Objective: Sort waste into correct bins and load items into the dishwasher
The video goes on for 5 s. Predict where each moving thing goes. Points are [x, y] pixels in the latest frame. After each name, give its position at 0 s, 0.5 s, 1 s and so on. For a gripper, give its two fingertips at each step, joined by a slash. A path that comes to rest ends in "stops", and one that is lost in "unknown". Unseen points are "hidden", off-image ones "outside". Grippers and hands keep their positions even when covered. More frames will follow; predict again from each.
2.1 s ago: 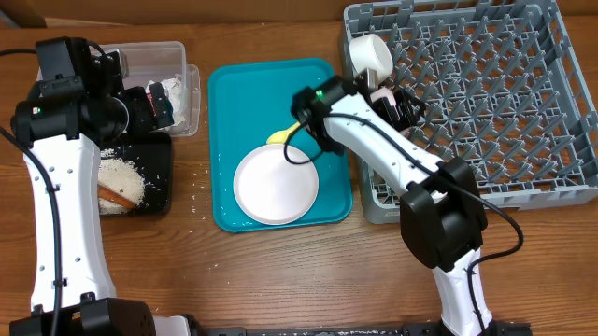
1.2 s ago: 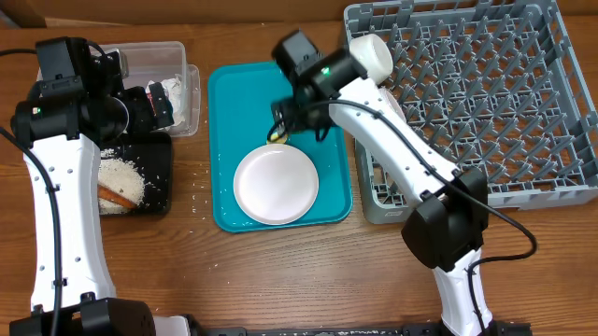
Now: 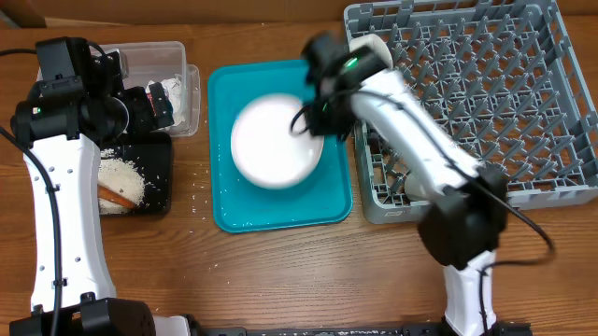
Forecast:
pink plate: [277, 141] [403, 19] [415, 39] [427, 59] stops
yellow spoon: hidden [294, 128] [294, 128] [294, 128] [294, 128] [294, 128] [294, 128] [295, 127] [309, 94] [430, 40] [459, 79]
robot's right gripper: [320, 136]/[320, 136] [476, 23]/[477, 23] [479, 53]/[479, 54] [461, 64]/[466, 65] [412, 41]/[451, 48] [282, 103]/[308, 107] [284, 119]/[307, 127] [291, 129]/[296, 130] [302, 122]/[302, 122] [448, 30]/[448, 31] [462, 118]/[462, 118]

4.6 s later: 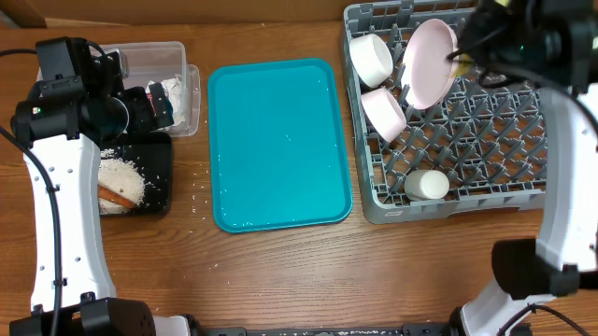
yellow spoon: [480, 35] [453, 90] [429, 136] [420, 147] stops
robot's left gripper: [123, 123]/[171, 108] [123, 123]/[171, 108] [123, 123]/[171, 108] [123, 123]/[171, 108] [123, 123]/[171, 108] [123, 124]/[170, 108] [123, 124]/[171, 108] [123, 124]/[171, 108] [123, 124]/[171, 109] [125, 108]/[179, 102] [155, 190]/[205, 189]
robot's right gripper: [473, 46]/[473, 46] [459, 125]/[459, 125] [426, 124]/[434, 138] [426, 95]/[459, 120] [484, 157]/[549, 172] [490, 178]/[551, 187] [441, 183]/[492, 180] [433, 188]/[482, 185] stops

